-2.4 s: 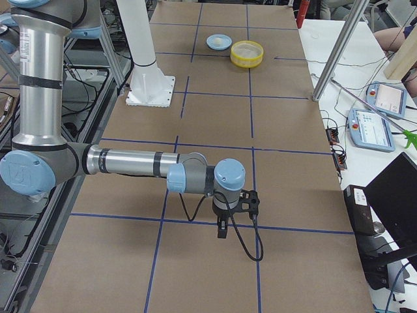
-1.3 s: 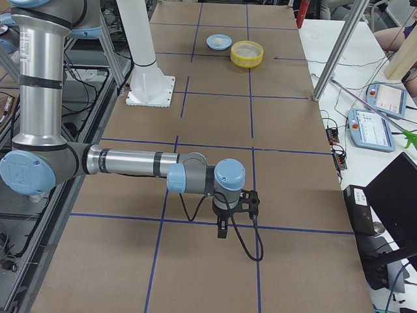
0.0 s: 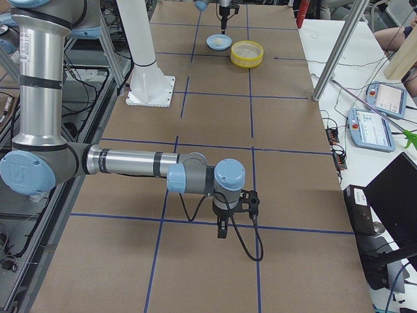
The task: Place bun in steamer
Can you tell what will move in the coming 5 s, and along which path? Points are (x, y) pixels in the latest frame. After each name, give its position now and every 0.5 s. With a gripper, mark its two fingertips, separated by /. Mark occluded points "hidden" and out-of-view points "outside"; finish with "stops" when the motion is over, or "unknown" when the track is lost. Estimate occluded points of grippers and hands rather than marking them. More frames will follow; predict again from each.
white bun: (218, 41) (218, 41) (218, 41) (218, 41) (218, 41) (221, 41) (230, 39) (239, 38) (242, 41) (242, 48) (242, 51)
robot's left gripper: (223, 32)/(222, 37) (218, 38)/(216, 44) (217, 40)/(215, 46) (217, 41)/(215, 47) (218, 43)/(216, 48) (216, 45)/(216, 47) (220, 40)/(220, 41) (238, 38)/(238, 39) (242, 51)/(242, 52) (241, 54)/(242, 55) (241, 54)/(242, 56)

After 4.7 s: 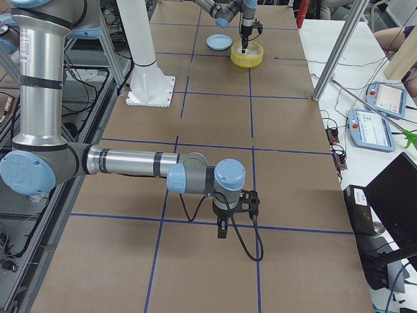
robot's left gripper: (241, 54)/(242, 56) (241, 54)/(242, 56) (241, 54)/(242, 57) (244, 50)/(244, 54) (249, 25)/(250, 30) outside/(241, 4) outside outside outside stops

